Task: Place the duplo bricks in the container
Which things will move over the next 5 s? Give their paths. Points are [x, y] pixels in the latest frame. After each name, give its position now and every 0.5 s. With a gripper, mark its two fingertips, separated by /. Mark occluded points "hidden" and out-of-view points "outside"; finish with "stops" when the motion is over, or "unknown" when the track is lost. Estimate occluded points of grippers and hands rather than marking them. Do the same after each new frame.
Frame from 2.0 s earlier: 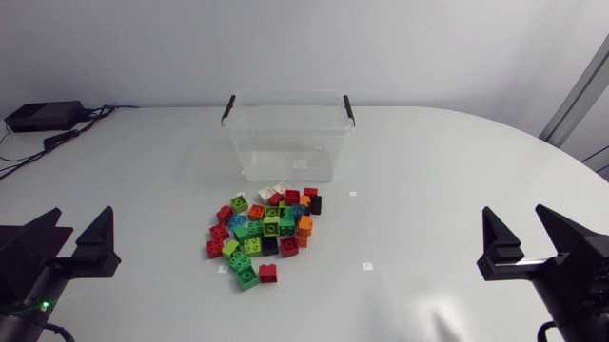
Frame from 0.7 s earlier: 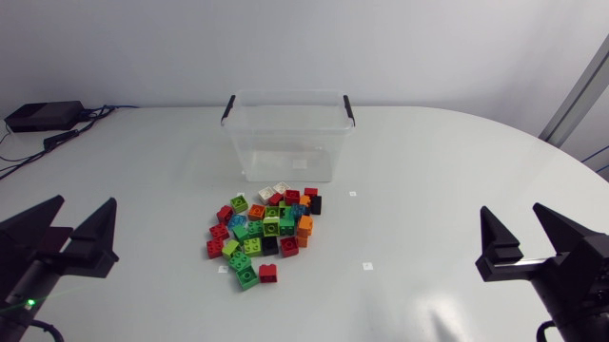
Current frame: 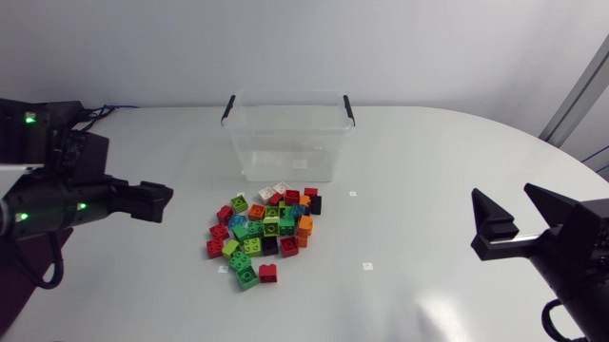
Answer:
red duplo brick: [215, 249] [215, 249] [215, 249] [215, 249] [215, 250] [201, 244] [198, 217] [198, 186] [208, 150] [232, 117] [249, 119]
orange duplo brick: [304, 226] [304, 226] [304, 226] [304, 226] [304, 226] [304, 226] [304, 226] [304, 225] [304, 225] [307, 208] hidden
robot's left gripper: [130, 189]/[176, 198] [166, 207]/[198, 231] [195, 233]/[211, 266] [210, 245]/[219, 276] [218, 249]/[222, 265] [207, 252]/[208, 264] [196, 224]/[199, 238] [200, 194]/[203, 207] [211, 149]/[216, 161] [232, 115]/[238, 124] [249, 107]/[256, 113]
robot's right gripper: [466, 195]/[521, 190] [439, 192]/[489, 184] [409, 220]/[451, 200] [387, 241]/[421, 215] [364, 253]/[393, 223] [327, 248]/[354, 220] [303, 249]/[322, 219] [299, 248]/[312, 218] [300, 239]/[306, 225] [306, 229]/[311, 218] [310, 178]/[317, 169]

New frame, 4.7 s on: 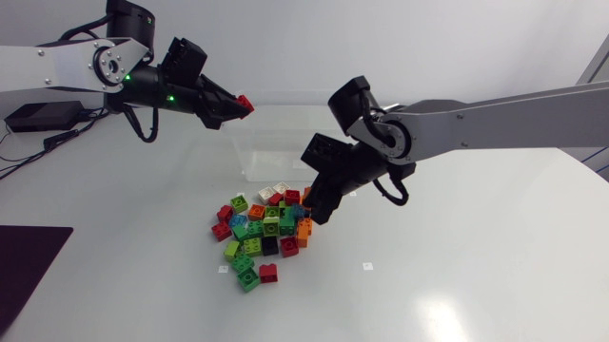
red duplo brick: [244, 105] [252, 128] [260, 151] [265, 165] [265, 165] [265, 165] [265, 165] [265, 165] [265, 165] [271, 166] [276, 166]
orange duplo brick: [309, 197] hidden hidden hidden [316, 162] [297, 166] stops
red duplo brick: [226, 214] [226, 214] [226, 214] [226, 214] [226, 214] hidden hidden [222, 200] [217, 153] [232, 156] [246, 160]
black duplo brick: hidden hidden hidden [316, 204] [316, 204] [316, 204] [316, 204] [316, 204] [316, 204] [318, 196] [321, 188]
robot's left gripper: [243, 109]/[250, 116] [250, 104]/[262, 113] [208, 106]/[233, 123] [202, 162]/[225, 184] [202, 194]/[225, 213] [214, 208]/[233, 221] [222, 218]/[229, 223] [216, 204]/[222, 209] [216, 156]/[223, 162] [230, 120]/[237, 125] [251, 110]/[258, 115]
robot's right gripper: [305, 208]/[311, 197] [313, 158]/[321, 150] [306, 108]/[316, 101] [307, 108]/[317, 102] [304, 104]/[330, 91] [320, 123]/[352, 106] [316, 185]/[340, 160] [315, 223]/[329, 194] [317, 223]/[327, 194] [313, 225]/[320, 203] [315, 220]/[318, 211]

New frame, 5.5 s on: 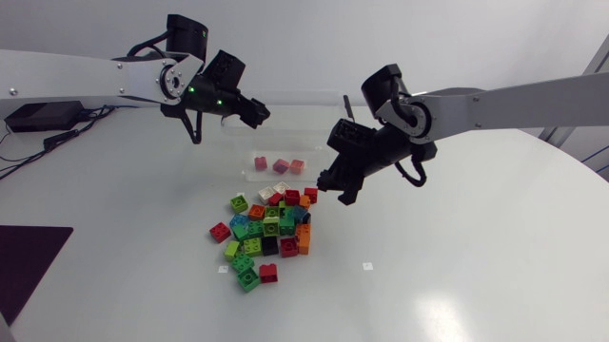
red duplo brick: [281, 166] [292, 172] [292, 172] [292, 172] [292, 172] hidden hidden [292, 172] [292, 172] hidden [292, 172]
orange duplo brick: [297, 166] [306, 166] [307, 166] [309, 165] [315, 159] [315, 159] [315, 159] [315, 159] [315, 159] [315, 159] hidden
black duplo brick: [324, 181] [317, 136] [311, 102] [310, 116] [305, 167] hidden [305, 167] [305, 167] [305, 167] hidden [305, 167]
red duplo brick: [220, 233] [220, 233] [220, 233] [220, 233] [220, 233] [219, 236] [209, 224] [205, 181] [220, 131] [247, 104] [269, 137]
red duplo brick: [268, 274] [268, 274] [268, 274] [268, 274] [268, 274] [268, 274] [268, 274] [268, 274] [270, 274] [283, 245] [301, 185]
robot's left gripper: [251, 107]/[272, 119] [215, 108]/[242, 128] [192, 175]/[212, 201] [202, 210]/[216, 239] [215, 221]/[231, 247] [220, 232]/[226, 243] [208, 224]/[214, 234] [203, 180]/[211, 189] [211, 122]/[220, 130] [246, 105]/[255, 111] [254, 99]/[274, 111]
robot's right gripper: [324, 190]/[328, 180] [314, 136]/[321, 127] [307, 111]/[315, 103] [302, 112]/[320, 98] [304, 107]/[334, 84] [288, 224]/[305, 185] [281, 293]/[287, 250] [275, 298]/[278, 265] [271, 291]/[272, 275] [284, 257]/[286, 247] [305, 209]/[308, 200]

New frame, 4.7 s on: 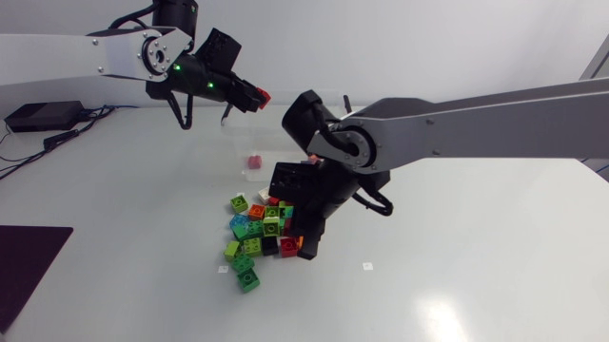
red duplo brick: [260, 98] [276, 163] stops
red duplo brick: [291, 226] [308, 158] [306, 106] [311, 105] [312, 143] [313, 165] hidden hidden hidden hidden hidden
lime green duplo brick: [239, 203] [239, 203] [239, 203] [239, 203] [239, 203] [239, 203] [237, 203] [226, 201] [211, 192] [207, 182] [217, 149]
green duplo brick: [248, 280] [248, 280] [248, 280] [248, 280] [248, 280] [248, 280] [248, 280] [248, 280] [248, 280] [243, 286] [235, 294]
robot's left gripper: [257, 98]/[266, 104] [246, 99]/[271, 114] [217, 141]/[241, 166] [212, 198]/[231, 226] [215, 191]/[233, 217] [227, 188]/[243, 211] [236, 201]/[242, 211] [220, 207]/[224, 216] [211, 195]/[216, 205] [205, 182]/[210, 193] [207, 165]/[212, 175]
robot's right gripper: [292, 239]/[294, 229] [306, 169]/[311, 161] [301, 116]/[308, 110] [307, 104]/[314, 99] [305, 106]/[331, 91] [292, 152]/[318, 129] [271, 238]/[283, 203] [264, 250]/[271, 215] [270, 249]/[275, 222] [272, 245]/[274, 236] [275, 239]/[276, 230]

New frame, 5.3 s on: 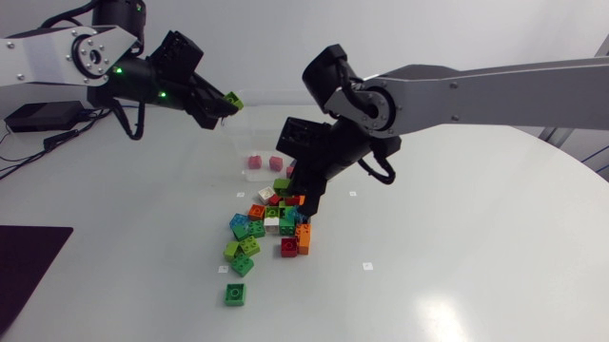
red duplo brick: [254, 162] [254, 162] [271, 152] stops
lime green duplo brick: [232, 103] [250, 132] [261, 164] stops
lime green duplo brick: [283, 187] [301, 145] [307, 97] [315, 93] [319, 168] [320, 170] stops
green duplo brick: [235, 294] [235, 294] [235, 294] [235, 294] [235, 294] [234, 293] [232, 291] [231, 290] [219, 269] [195, 253] [179, 249]
robot's left gripper: [230, 106]/[237, 114] [242, 104]/[259, 117] [210, 119]/[231, 147] [217, 223]/[219, 265] [233, 271]/[223, 318] [243, 279]/[234, 322] [247, 290]/[244, 307] [241, 290]/[239, 306] [236, 275]/[235, 291] [201, 252]/[201, 268] [188, 248]/[187, 265]
robot's right gripper: [288, 197]/[291, 188] [303, 155]/[308, 147] [308, 107]/[314, 101] [315, 102]/[322, 97] [315, 104]/[342, 85] [317, 168]/[343, 134] [326, 280]/[336, 232] outside/[323, 296] outside/[312, 340] outside outside

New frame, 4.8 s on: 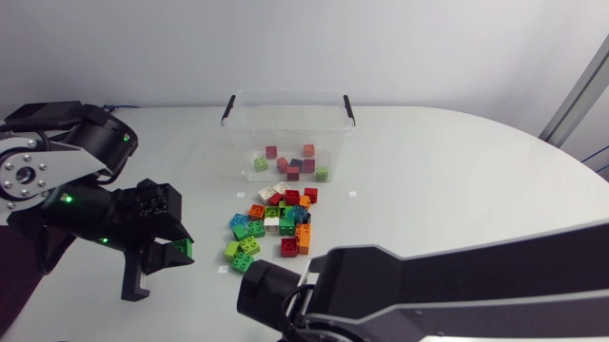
black duplo brick: hidden hidden [327, 337] [319, 340] [328, 322] [333, 253] [332, 180] [318, 120] [307, 90] [308, 152] [308, 168]
green duplo brick: [182, 250] [176, 247] [175, 232] [191, 173] [222, 118] [247, 112] [269, 167] [274, 169] [275, 169] [266, 168] [264, 168]
robot's left gripper: [192, 250]/[191, 267] [186, 247]/[186, 264] [183, 240]/[183, 257] [200, 167]/[206, 180] [228, 110]/[237, 118] [252, 98]/[261, 104] [242, 101]/[267, 116] [208, 147]/[231, 175] [207, 200]/[224, 232] [212, 215]/[227, 249] [216, 239]/[235, 266]
robot's right gripper: outside [340, 325]/[338, 302] outside/[322, 309] outside/[329, 312] [331, 339]/[334, 321] [333, 266]/[340, 252] [326, 182]/[335, 173] [308, 138]/[317, 130] [298, 100]/[309, 95] [292, 108]/[315, 97] [312, 120]/[343, 105]

